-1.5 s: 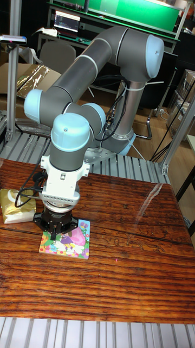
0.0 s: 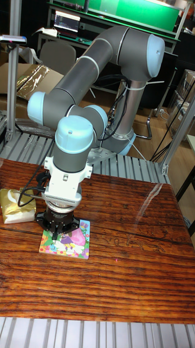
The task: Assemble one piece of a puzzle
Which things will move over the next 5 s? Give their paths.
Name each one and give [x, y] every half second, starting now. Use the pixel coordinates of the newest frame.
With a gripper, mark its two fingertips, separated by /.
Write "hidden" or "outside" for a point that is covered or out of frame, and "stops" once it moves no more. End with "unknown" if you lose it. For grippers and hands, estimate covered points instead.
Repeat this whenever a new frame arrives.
black two-finger gripper: [53, 240]/[55, 240] [53, 240]/[56, 240] [53, 239]/[56, 239] [53, 238]/[55, 239] [49, 240]/[51, 240] [45, 241]/[47, 242] [42, 243]/[44, 243] stops

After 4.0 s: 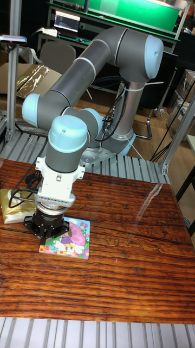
black two-finger gripper: [41, 244]/[44, 245] [42, 244]/[44, 245] [42, 244]/[44, 244] [44, 242]/[47, 242] [49, 241]/[51, 242] [50, 242]/[52, 243] [51, 244]/[54, 244] [51, 243]/[54, 244] [51, 243]/[53, 243] [50, 243]/[52, 243] [47, 243]/[50, 243]

